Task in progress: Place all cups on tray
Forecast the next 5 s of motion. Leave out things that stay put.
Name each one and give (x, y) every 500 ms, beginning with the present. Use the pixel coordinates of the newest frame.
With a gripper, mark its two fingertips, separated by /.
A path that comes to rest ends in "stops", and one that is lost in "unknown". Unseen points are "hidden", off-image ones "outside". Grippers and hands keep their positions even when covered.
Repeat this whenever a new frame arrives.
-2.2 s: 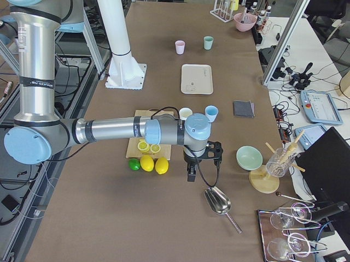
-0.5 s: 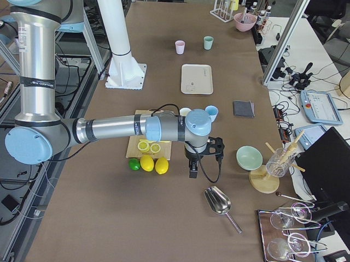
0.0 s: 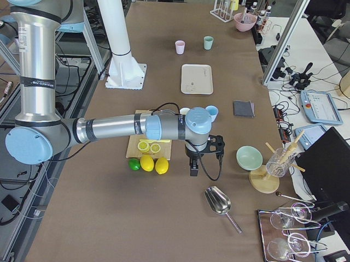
cream white cup: (185, 116) (185, 116) (185, 116) (185, 116) (185, 116) (185, 116) (186, 115) (186, 114) (188, 103) (190, 92) (191, 81)
robot's left gripper: outside outside outside outside outside outside outside outside outside/(206, 1) (204, 6)/(204, 10) (198, 16)/(199, 20)
robot's right gripper: (193, 154)/(193, 173) (196, 138)/(196, 156) (198, 106)/(199, 121) (191, 101)/(191, 113) (184, 109)/(183, 122) (184, 114)/(183, 126) (185, 115)/(184, 127) (187, 113)/(187, 118) (188, 108)/(188, 108) (190, 93)/(190, 94) (191, 83)/(191, 83)

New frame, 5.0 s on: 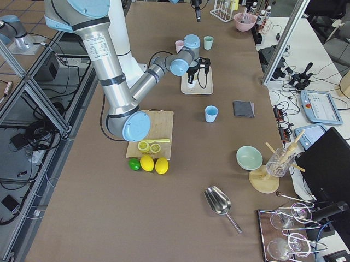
pink cup: (180, 47) (180, 47) (180, 47) (180, 47) (180, 47) (180, 47) (180, 47) (182, 48) (183, 49) (187, 53) (190, 59)
robot's left gripper: (197, 17)/(198, 21) (191, 24)/(192, 28) (189, 26)/(190, 30) (187, 28)/(188, 32) (182, 34)/(182, 39) (180, 36)/(180, 41) (180, 40)/(180, 44) (180, 44)/(180, 44) (182, 45)/(182, 45) (186, 50)/(186, 50) (190, 56)/(190, 56)
robot's right gripper: (191, 83)/(191, 83) (192, 81)/(192, 81) (192, 81)/(192, 82) (191, 81)/(191, 84) (198, 75)/(196, 84) (200, 69)/(198, 80) (202, 71)/(200, 82) (207, 82)/(205, 94) (208, 99)/(206, 111) (210, 108)/(210, 121) (212, 113)/(212, 126)

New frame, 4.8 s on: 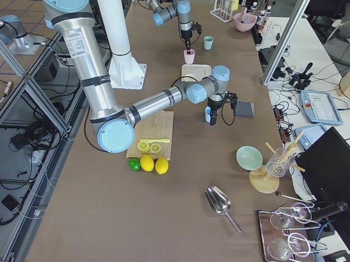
blue cup: (211, 114) (211, 114) (211, 114) (211, 114) (211, 114) (211, 114) (211, 113) (211, 102) (211, 90) (210, 82) (207, 80)
pink cup: (189, 57) (190, 61) (191, 65) stops
robot's left gripper: (188, 53)/(188, 53) (190, 59)/(190, 59) (191, 62)/(191, 62) (190, 59)/(191, 63) (190, 56)/(191, 62) (192, 52)/(193, 58) (196, 46)/(197, 51) (206, 34)/(205, 39) (210, 24)/(208, 31) (213, 17)/(211, 24) (213, 17)/(211, 23)
robot's right gripper: (212, 112)/(211, 124) (212, 114)/(212, 126) (211, 114)/(211, 126) (212, 111)/(212, 122) (214, 111)/(214, 123) (209, 114)/(209, 124) (209, 116)/(209, 118) (209, 108)/(209, 109) (209, 91)/(209, 92) (210, 85)/(210, 85) (206, 84)/(206, 84)

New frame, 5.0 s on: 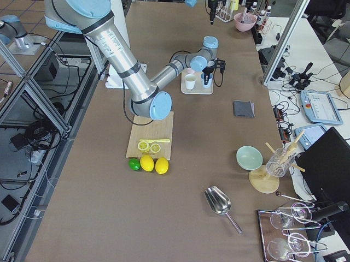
robot's left gripper: (213, 17)/(211, 23) (213, 18)/(211, 24) (213, 19)/(211, 25) (212, 25)/(210, 30) (211, 31)/(209, 37) (210, 35)/(209, 40) (209, 39)/(209, 39) (214, 39)/(214, 39) (213, 47)/(213, 47) (206, 58)/(206, 58) (203, 62)/(203, 62)
robot's right gripper: (206, 84)/(206, 84) (206, 83)/(206, 83) (207, 84)/(206, 85) (210, 76)/(209, 82) (215, 71)/(213, 81) (218, 66)/(215, 77) (222, 71)/(220, 82) (221, 77)/(219, 89) (220, 90)/(219, 103) (218, 95)/(218, 108) (218, 96)/(218, 109)

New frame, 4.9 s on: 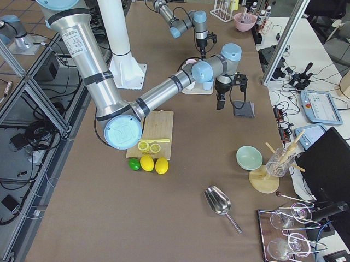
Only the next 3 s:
robot's left gripper: (203, 62)/(203, 62) (204, 60)/(205, 62) (213, 45)/(213, 51) (223, 16)/(221, 21) outside outside outside
robot's right gripper: (218, 96)/(218, 109) (217, 97)/(218, 110) (212, 108)/(213, 122) (205, 129)/(208, 145) (194, 149)/(196, 167) (183, 165)/(182, 185) (181, 168)/(179, 188)

